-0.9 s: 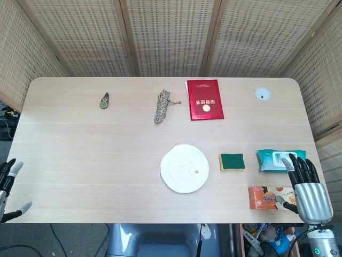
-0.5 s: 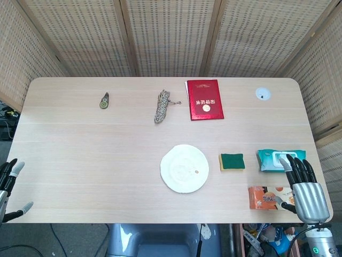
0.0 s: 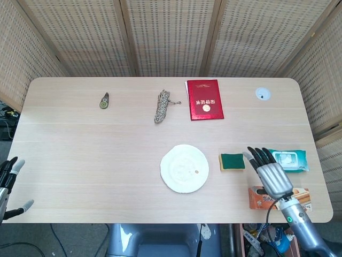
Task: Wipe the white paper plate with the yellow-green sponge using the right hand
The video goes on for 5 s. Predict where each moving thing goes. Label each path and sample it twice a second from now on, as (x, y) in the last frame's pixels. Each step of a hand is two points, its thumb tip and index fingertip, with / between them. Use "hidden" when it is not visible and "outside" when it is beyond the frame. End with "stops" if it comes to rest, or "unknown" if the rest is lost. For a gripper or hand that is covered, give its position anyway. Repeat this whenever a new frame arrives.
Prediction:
yellow-green sponge: (232, 162) (232, 162) (232, 161) (226, 160) (205, 163) (190, 170) (190, 171) (191, 171) (191, 171) (190, 171) (188, 165)
left robot hand: (33, 201)/(24, 161) (34, 198)/(25, 158) (36, 196)/(28, 156) (37, 195)/(29, 155) (38, 195)/(31, 155) (39, 194)/(32, 154) (39, 194)/(33, 154) (40, 194)/(34, 154) (41, 194)/(35, 155) stops
right robot hand: (253, 190)/(244, 153) (239, 176)/(227, 149) (231, 175)/(220, 150) (224, 170)/(216, 152) (203, 171)/(195, 155) (188, 178)/(178, 163) (187, 179)/(179, 164) (189, 179)/(180, 164) (190, 179)/(182, 164) (189, 179)/(181, 164) (186, 173)/(179, 158)

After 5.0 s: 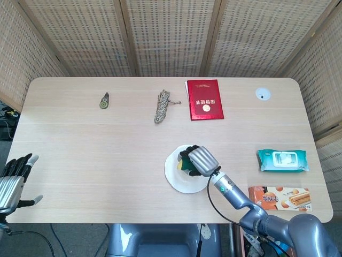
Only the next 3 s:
yellow-green sponge: (188, 165) (189, 165) (192, 168) (193, 168) (191, 159) (208, 148) (216, 147)
right robot hand: (186, 172)/(178, 158) (187, 173)/(180, 158) (190, 176)/(184, 160) (191, 176)/(185, 160) (188, 168)/(181, 152) (205, 157)/(198, 141) (211, 157)/(200, 135)

